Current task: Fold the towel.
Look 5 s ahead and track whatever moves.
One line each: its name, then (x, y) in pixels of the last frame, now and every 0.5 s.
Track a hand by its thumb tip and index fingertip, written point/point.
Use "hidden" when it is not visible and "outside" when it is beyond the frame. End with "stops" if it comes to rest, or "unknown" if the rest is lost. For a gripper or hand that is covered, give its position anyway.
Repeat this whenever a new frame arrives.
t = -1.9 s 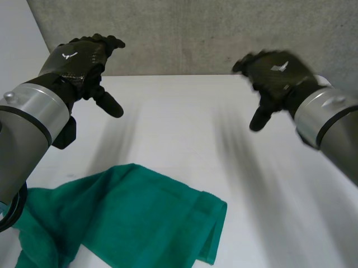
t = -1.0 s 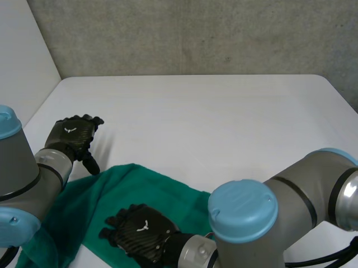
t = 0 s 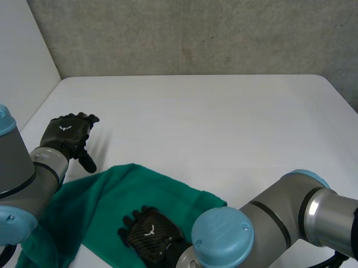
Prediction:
green towel: (115, 226) (140, 216) (165, 205) (192, 181) (201, 167) (197, 166) (193, 166) (193, 167) (194, 167) (197, 165) (200, 163)
left hand: (92, 170)/(98, 119) (95, 190)/(104, 137) (98, 210)/(111, 154) (102, 182)/(112, 151) (104, 150)/(111, 128) (105, 136)/(112, 100) (108, 145)/(118, 97) (120, 225)/(138, 176) (114, 210)/(125, 177) (103, 188)/(113, 163) (93, 166)/(101, 149)
right hand: (150, 267)/(120, 232) (198, 220)/(177, 193) (246, 171)/(234, 154) (277, 131)/(269, 119) (282, 119)/(275, 107) (278, 123)/(272, 111) (275, 130)/(269, 117) (276, 144)/(269, 130) (277, 148)/(269, 133) (281, 145)/(273, 132) (286, 141)/(277, 130)

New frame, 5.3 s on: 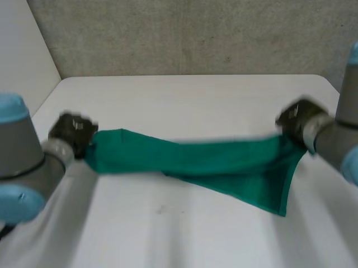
green towel: (201, 162) (198, 156) (194, 150) (193, 152) (199, 150) (194, 62) (189, 148) (195, 172) (198, 169) (200, 164) (200, 165)
left hand: (87, 153)/(93, 141) (86, 154)/(92, 141) (85, 155)/(90, 142) (81, 167)/(87, 152) (64, 170)/(76, 153) (53, 45)/(60, 37) (83, 165)/(90, 150) (68, 198)/(83, 179) (87, 169)/(98, 153) (100, 142)/(109, 124) (91, 158)/(105, 129)
right hand: (288, 140)/(280, 130) (288, 148)/(280, 136) (287, 157)/(280, 142) (297, 171)/(287, 153) (338, 198)/(311, 176) outside (294, 163)/(280, 147) (326, 186)/(303, 166) (312, 167)/(297, 151) (302, 152)/(291, 129) (309, 165)/(293, 133)

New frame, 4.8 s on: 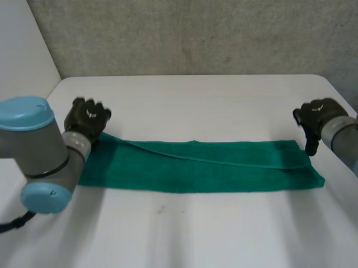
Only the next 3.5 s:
green towel: (200, 165) (200, 165) (199, 162) (204, 163) (211, 164) (218, 166) (204, 171) (193, 175)
left hand: (97, 142)/(109, 114) (82, 183)/(100, 150) (86, 174)/(102, 137) (84, 172)/(99, 132) (79, 174)/(94, 130) (74, 176)/(89, 129) (115, 177)/(131, 130) (148, 178)/(164, 131)
right hand: (310, 153)/(296, 116) (308, 183)/(289, 159) (308, 178)/(291, 144) (297, 164)/(280, 128) (279, 143)/(260, 111) (261, 122)/(240, 95) (252, 171)/(233, 137) (245, 210)/(228, 170)

